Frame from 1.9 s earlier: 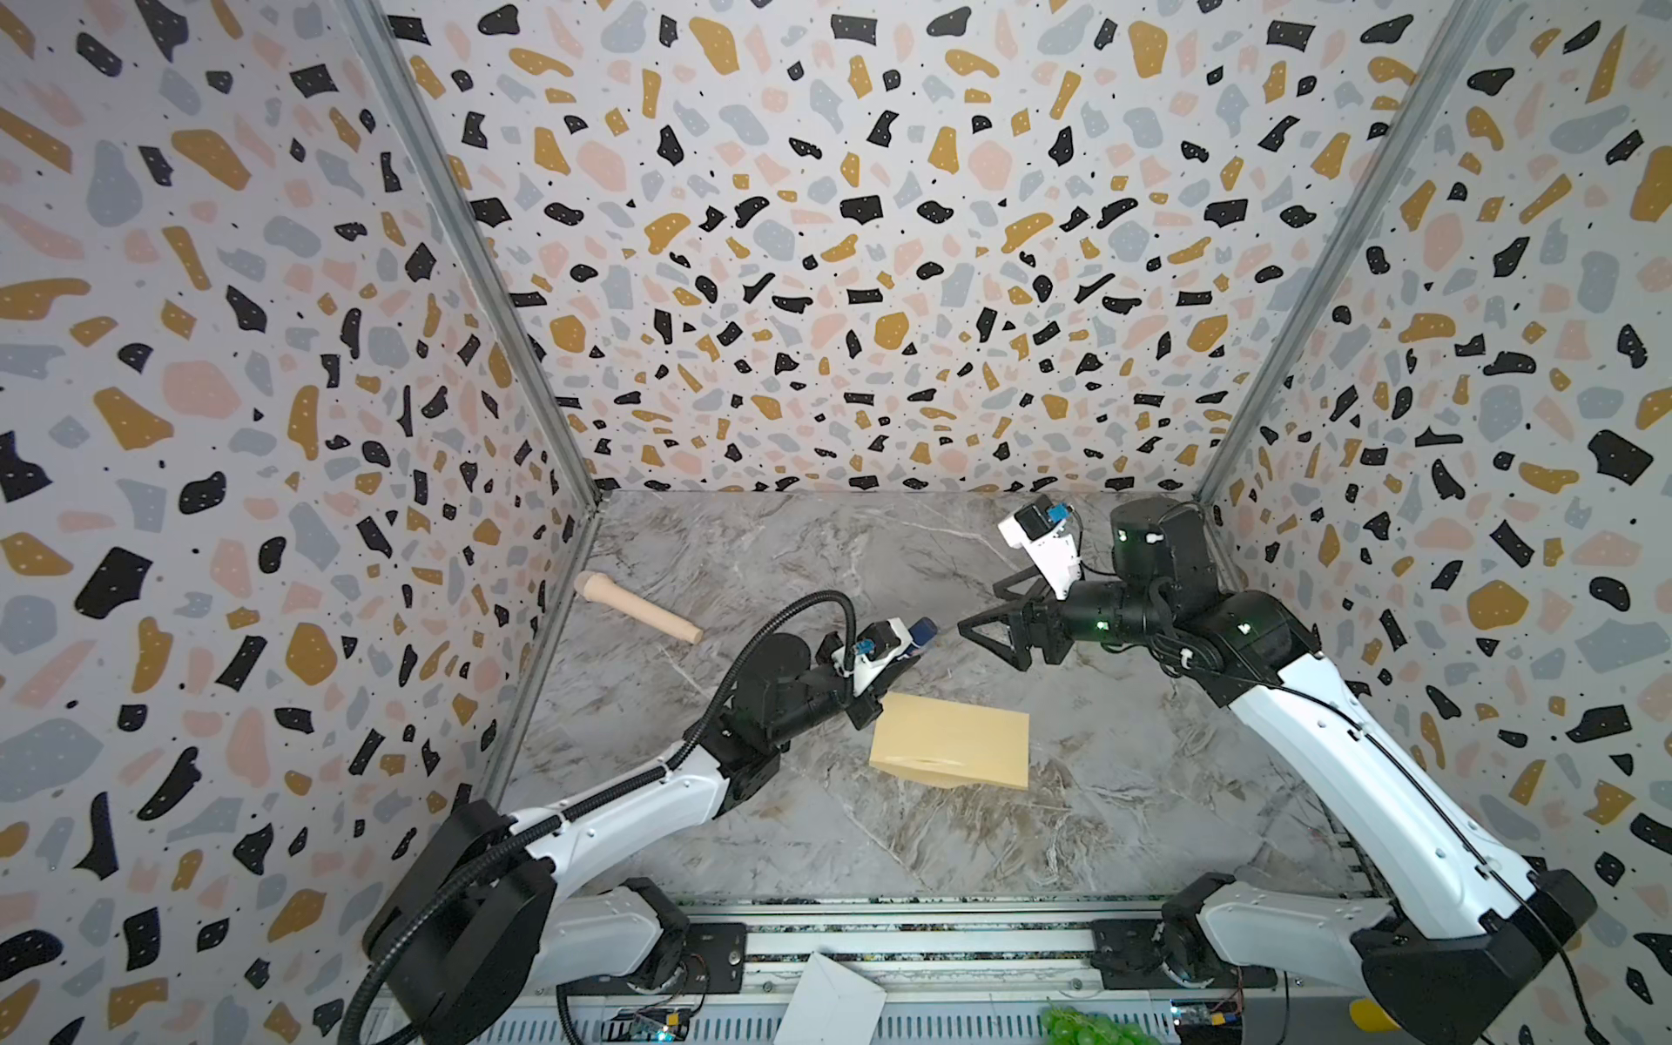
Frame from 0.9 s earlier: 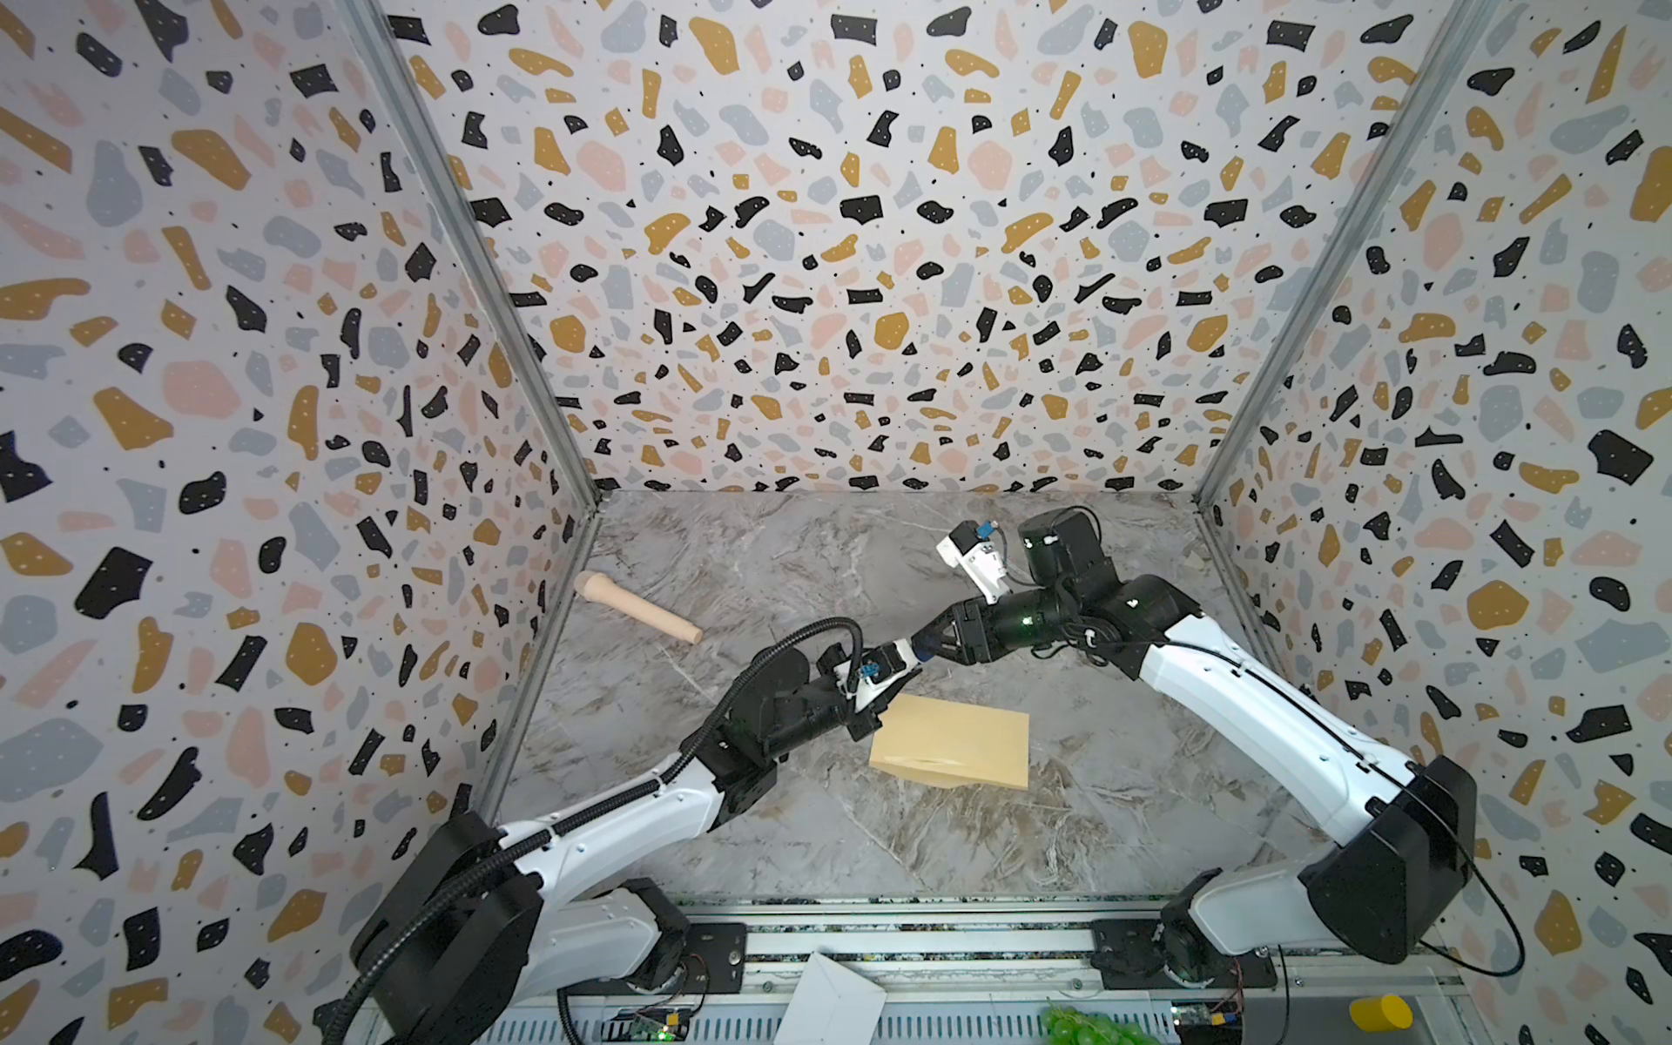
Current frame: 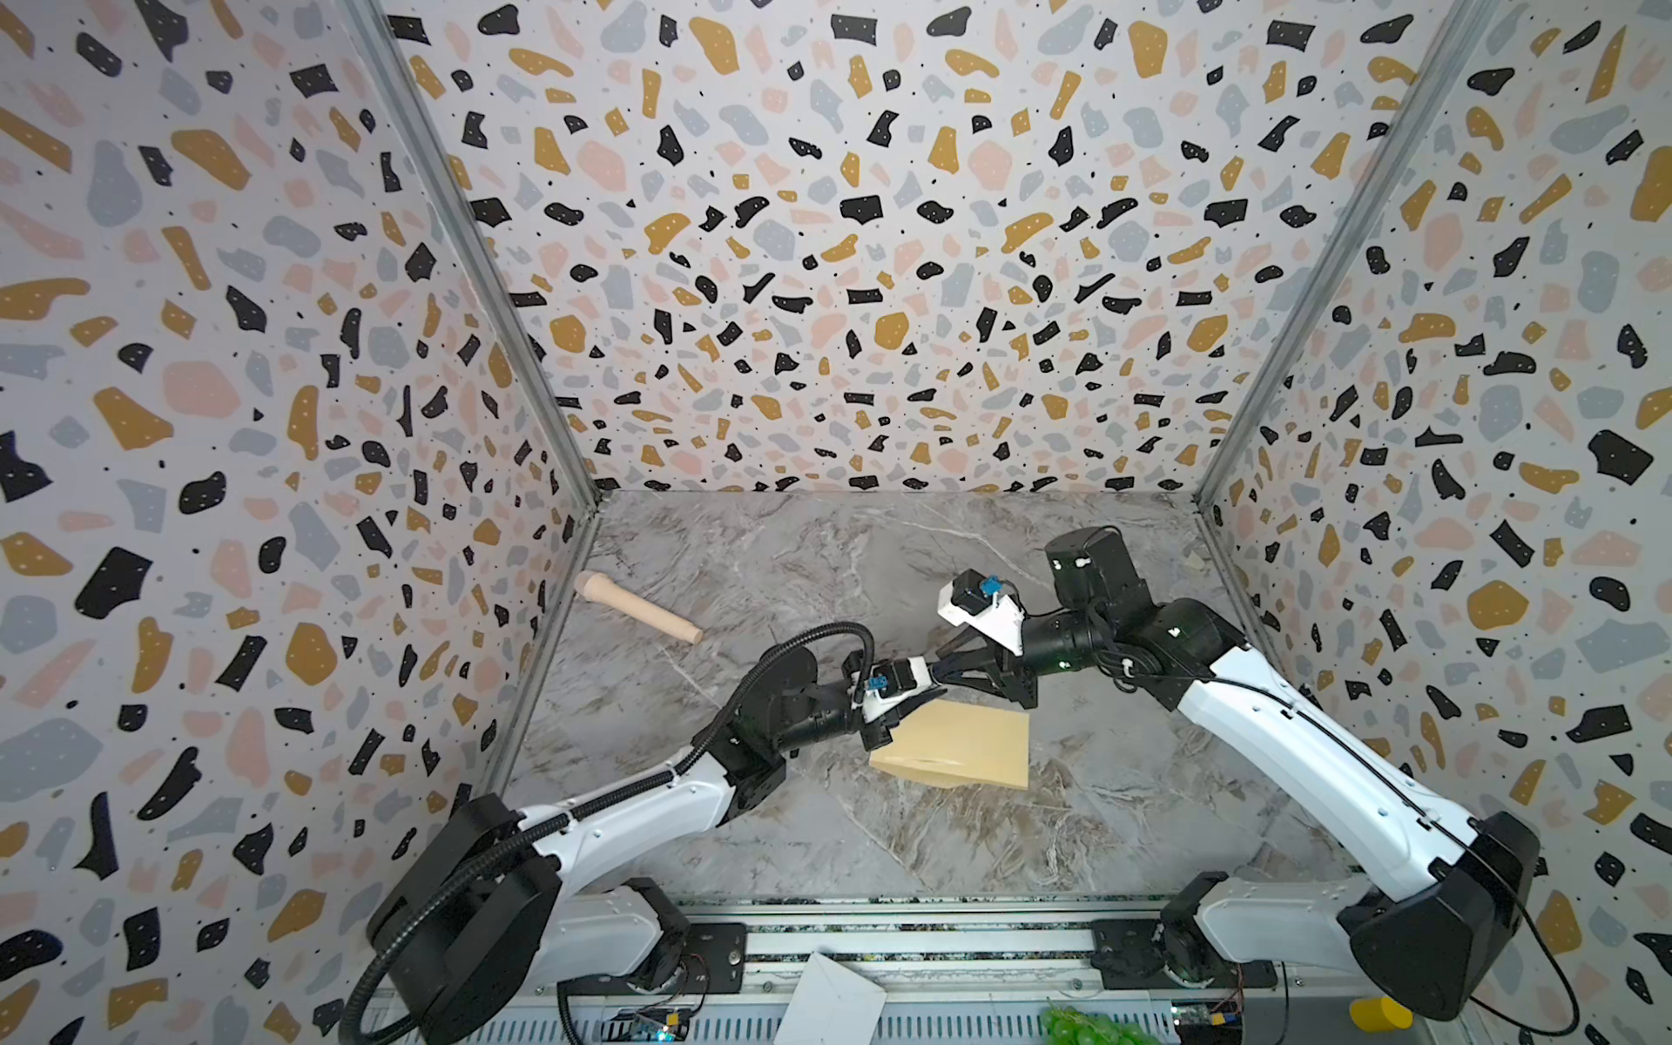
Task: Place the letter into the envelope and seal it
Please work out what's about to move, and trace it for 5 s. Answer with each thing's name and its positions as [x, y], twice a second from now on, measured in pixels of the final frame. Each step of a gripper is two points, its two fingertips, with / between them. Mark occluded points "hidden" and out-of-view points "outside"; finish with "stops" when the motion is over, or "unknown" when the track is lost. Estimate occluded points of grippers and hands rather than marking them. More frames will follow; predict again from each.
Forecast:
blue glue cap: [943, 669] [920, 640] [930, 651] [936, 647] [941, 645] [942, 645] [940, 645] [929, 652] [931, 649] [940, 639] [948, 632]
robot's left gripper: [934, 670]/[940, 687] [905, 640]/[916, 654] [916, 650]/[925, 667] [920, 650]/[928, 666] [920, 646]/[928, 663] [921, 644]/[930, 661] [923, 648]/[933, 671] [919, 657]/[935, 696] [922, 664]/[929, 679] [923, 645]/[931, 661] [931, 638]/[939, 654]
robot's right gripper: [935, 673]/[937, 657] [917, 627]/[924, 620] [926, 643]/[931, 632] [935, 643]/[939, 631] [940, 637]/[944, 626] [946, 633]/[949, 623] [936, 640]/[940, 630] [917, 652]/[922, 641] [913, 657]/[919, 646] [929, 634]/[934, 626] [943, 626]/[948, 618]

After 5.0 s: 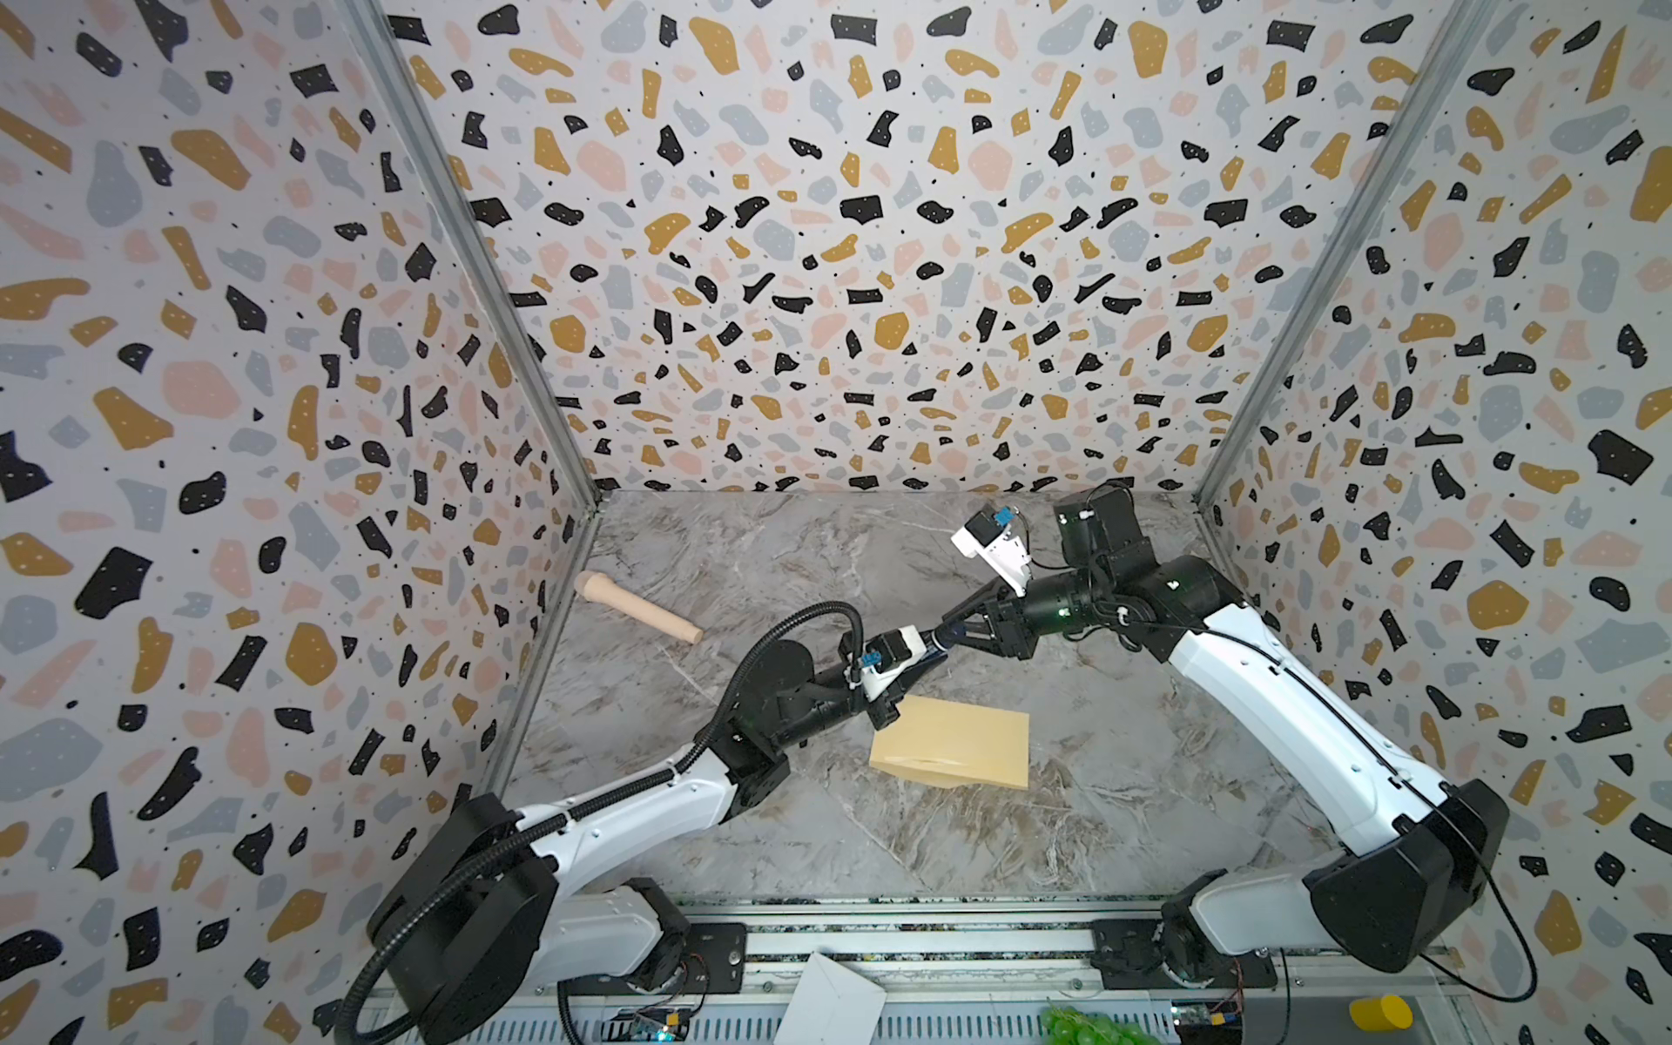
robot's right gripper: [943, 626]/[948, 618] [944, 625]/[949, 617] [951, 622]/[956, 614] [954, 623]/[958, 616] [951, 622]/[962, 609] [955, 628]/[981, 603] [930, 642]/[948, 629] [920, 643]/[928, 638] [932, 641]/[936, 637] [945, 635]/[948, 632] [951, 631]/[954, 629]

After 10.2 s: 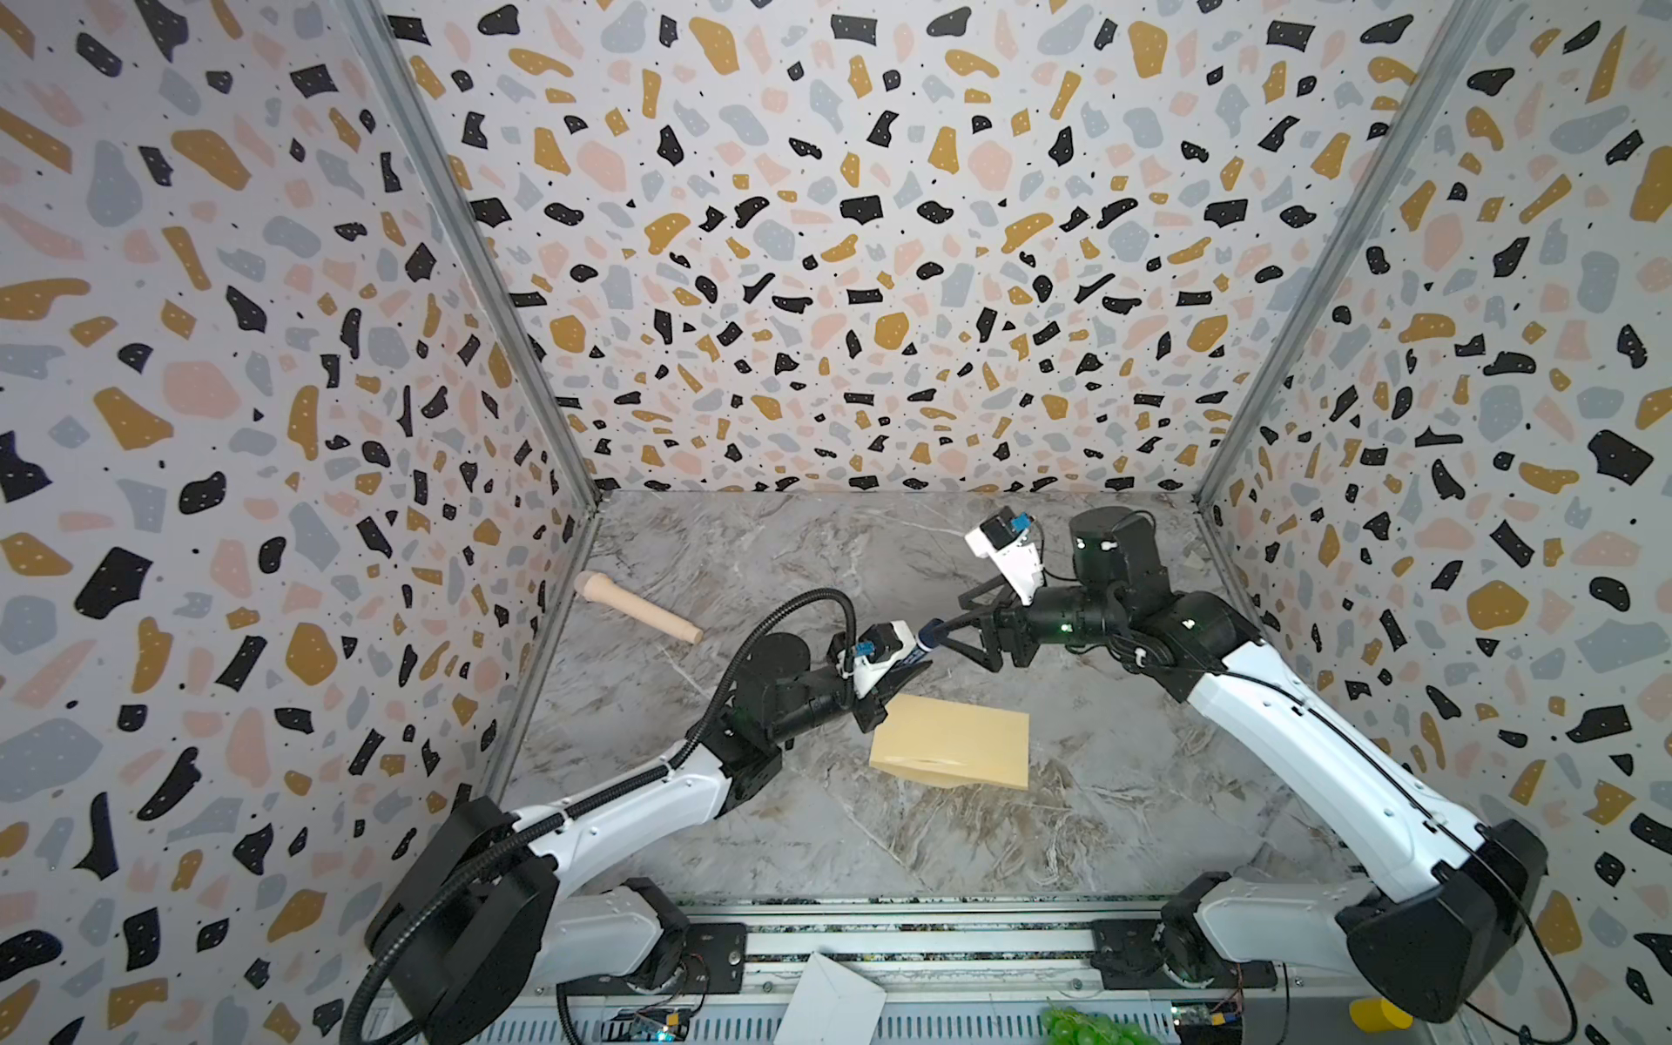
robot's right gripper: [935, 631]/[959, 602] [922, 615]/[951, 610] [914, 629]/[928, 627] [923, 647]/[929, 639] [917, 642]/[920, 632] [910, 632]/[916, 631] [933, 670]/[933, 655] [937, 646]/[960, 604] [918, 637]/[940, 629] [915, 637]/[922, 634] [913, 643]/[920, 638]

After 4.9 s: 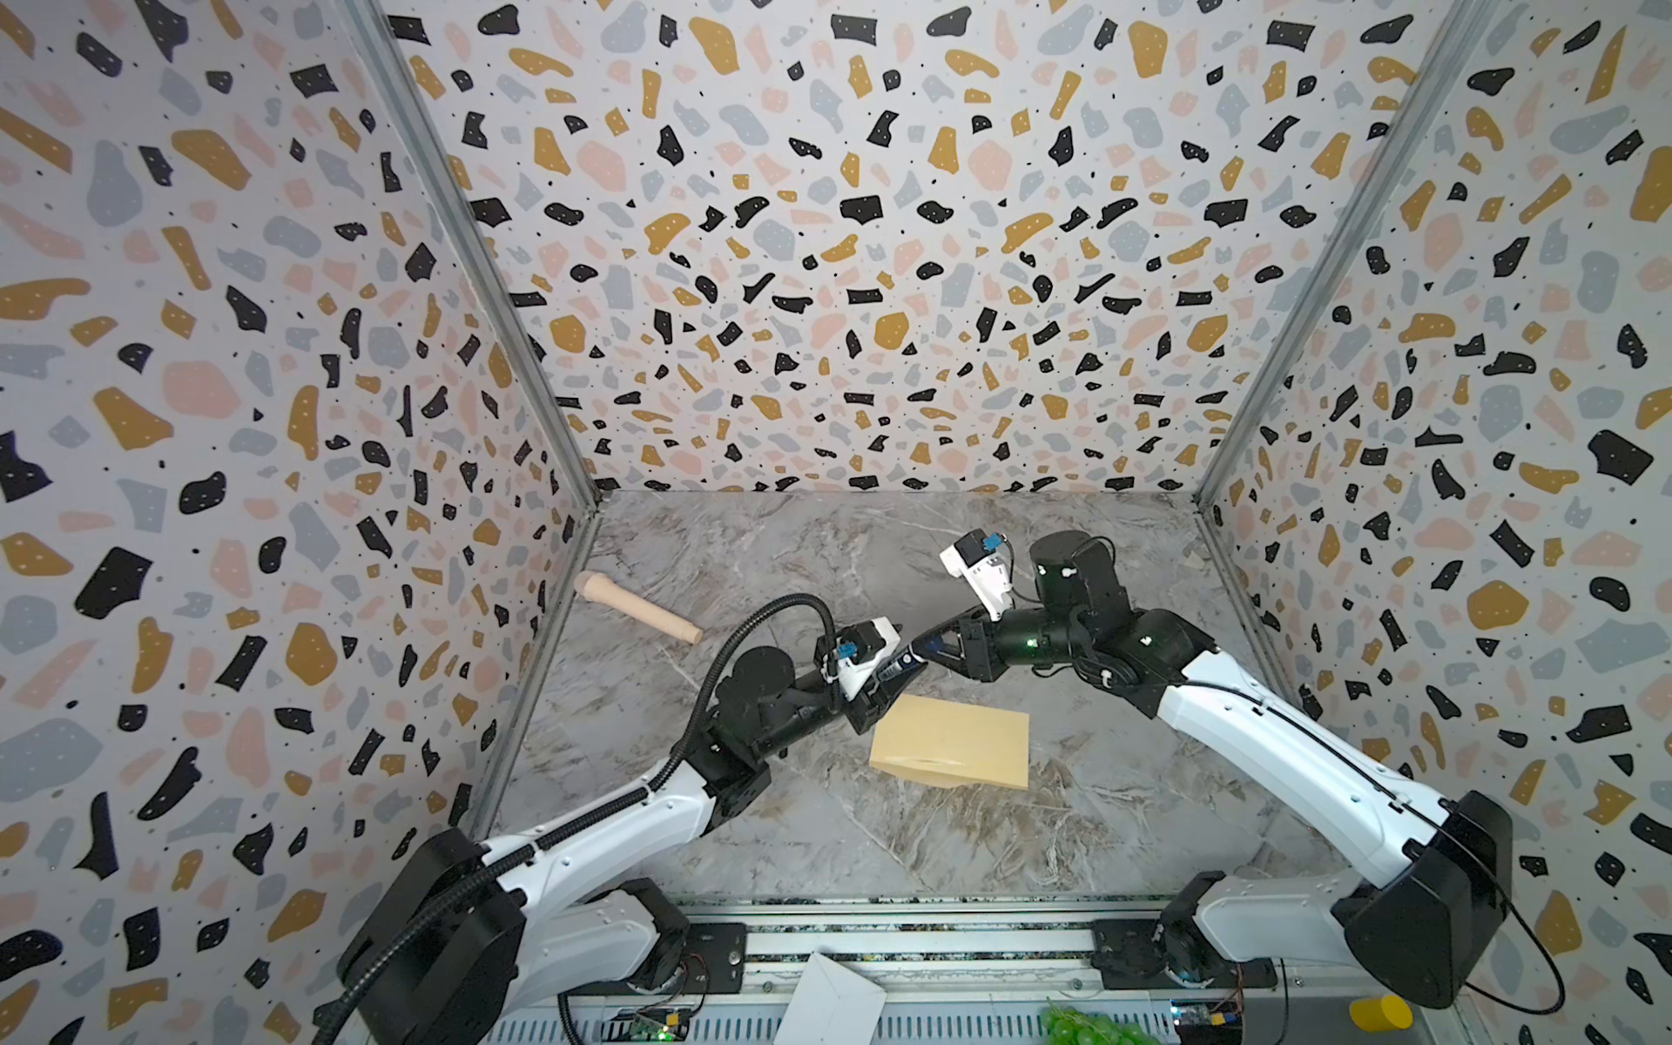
white glue stick: [901, 661] [908, 657] [919, 655] [927, 653] [933, 653] [935, 653] [938, 653] [894, 674] stops
blue glue cap: [927, 645] [934, 643] [946, 641] [956, 637] [961, 637] [967, 637] [969, 637] [1011, 596] [1029, 604] [1044, 625] [1053, 637]
robot's left gripper: [903, 632]/[925, 665] [925, 650]/[932, 665] [934, 642]/[941, 658] [939, 638]/[947, 654] [943, 638]/[950, 654] [946, 638]/[953, 653] [947, 639]/[954, 655] [900, 665]/[907, 678] [900, 652]/[908, 665] stops
robot's right gripper: [914, 644]/[921, 639] [917, 645]/[924, 640] [937, 637]/[944, 632] [946, 635]/[952, 629] [953, 635]/[958, 630] [958, 635]/[963, 629] [964, 635]/[969, 629] [1002, 597]/[1010, 591] [1035, 596]/[1047, 597] [1046, 635]/[1061, 636] [1040, 621]/[1073, 624]

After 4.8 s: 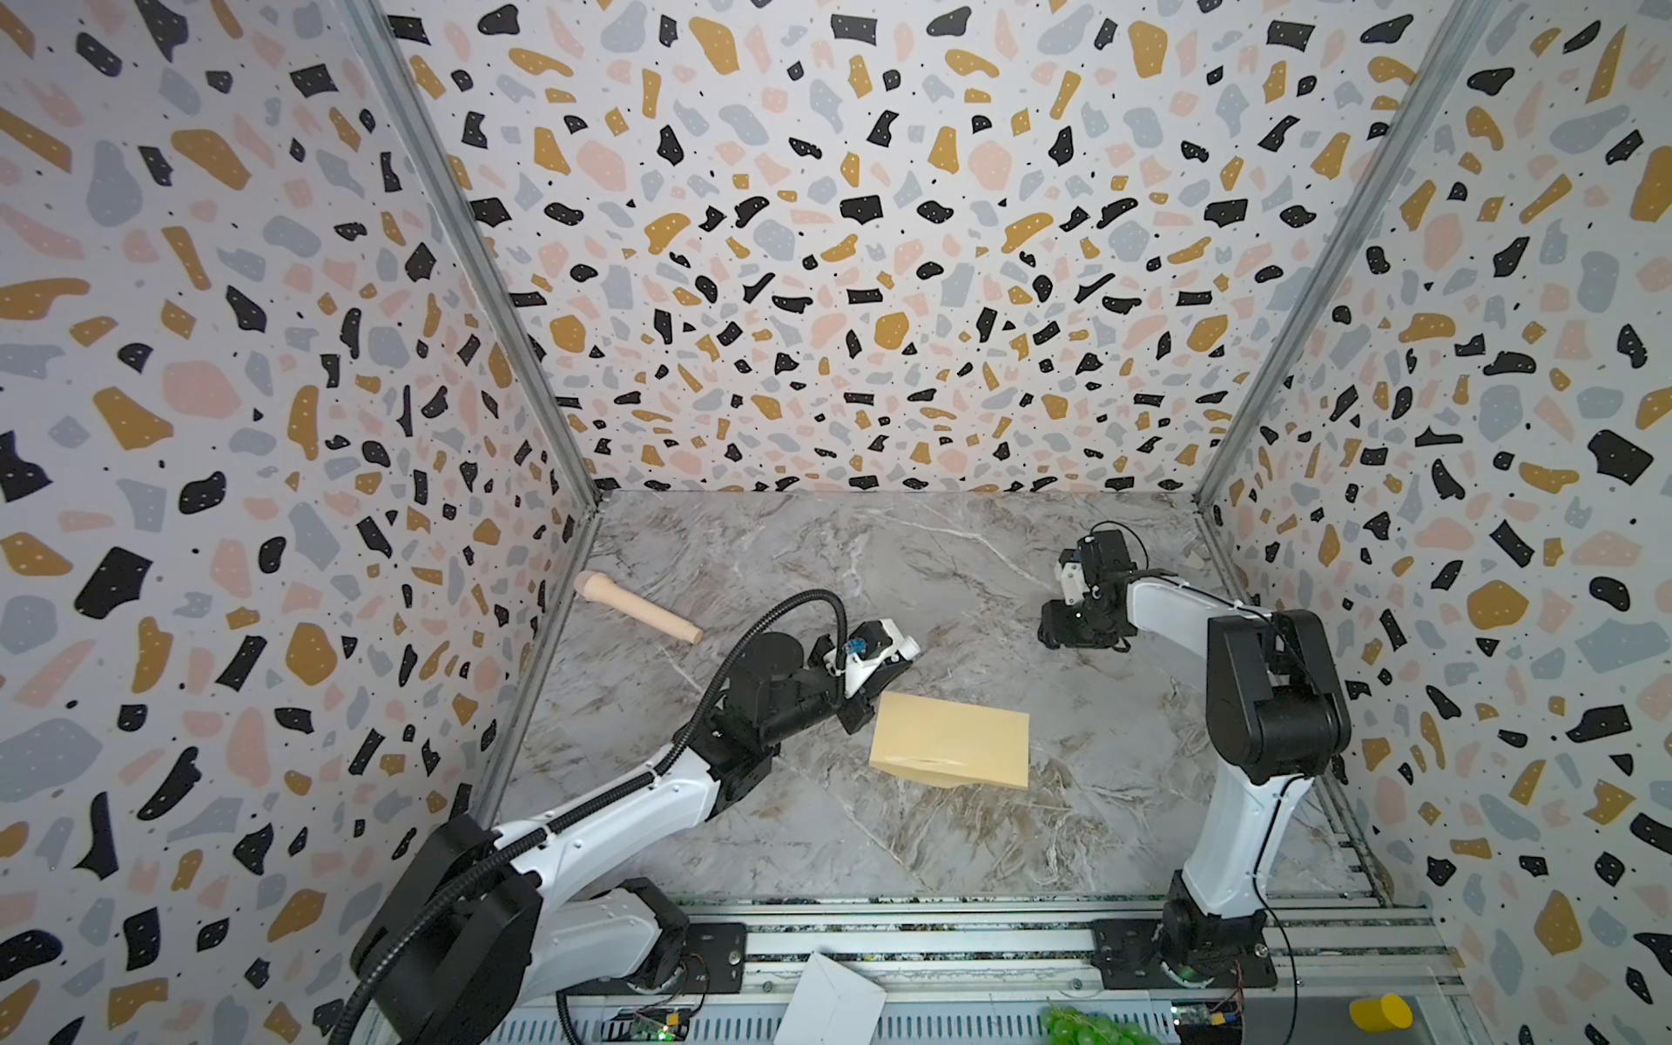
white glue stick: [891, 661] [892, 666] [896, 674] [896, 674] [896, 674] [898, 670] [905, 671] [911, 669] [904, 646] [893, 615] [870, 590]
robot's left gripper: [900, 650]/[908, 663] [903, 658]/[911, 672] [910, 659]/[918, 676] [912, 661]/[919, 678] [909, 660]/[917, 677] [899, 636]/[925, 686] [911, 652]/[930, 693] [923, 666]/[934, 695] [929, 670]/[935, 684] [897, 607]/[908, 615] [874, 586]/[882, 584]
robot's right gripper: [1041, 631]/[1070, 633] [1027, 567]/[1070, 560] [942, 649]/[970, 616] [903, 662]/[921, 643] [900, 660]/[907, 653] [908, 647]/[915, 636] [910, 666]/[915, 653] [909, 671]/[914, 658] [907, 664]/[913, 649] [948, 661]/[983, 608] [925, 677]/[958, 628]

